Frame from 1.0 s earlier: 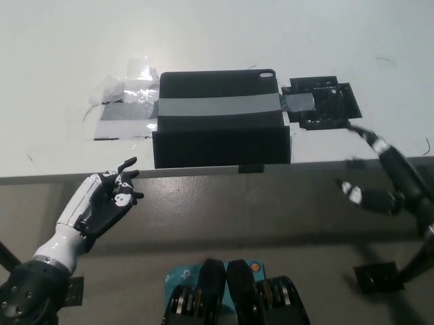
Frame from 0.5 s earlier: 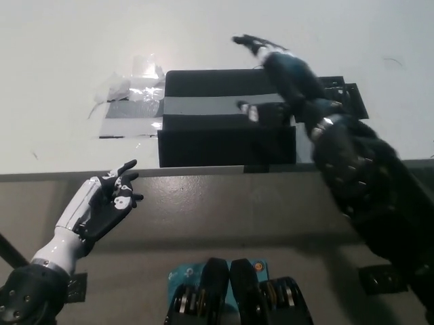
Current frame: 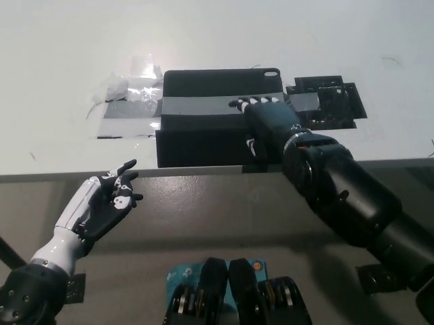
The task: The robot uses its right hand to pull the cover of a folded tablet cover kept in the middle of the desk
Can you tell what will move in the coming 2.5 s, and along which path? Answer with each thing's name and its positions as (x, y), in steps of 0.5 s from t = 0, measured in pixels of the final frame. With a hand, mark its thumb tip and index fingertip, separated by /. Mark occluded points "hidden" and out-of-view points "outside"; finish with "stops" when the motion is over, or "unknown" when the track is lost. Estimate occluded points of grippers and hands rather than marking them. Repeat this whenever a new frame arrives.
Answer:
black tablet cover: (224, 118) (222, 118) (225, 119) (228, 119) (226, 120) (226, 129)
left robot hand: (137, 175)/(136, 162) (136, 170)/(136, 158) (137, 162)/(136, 151) (137, 158)/(136, 146) stops
right robot hand: (248, 137)/(229, 104) (243, 155)/(227, 126) (246, 170)/(231, 131) (251, 170)/(241, 129) (246, 169)/(241, 126) (248, 208)/(246, 161)

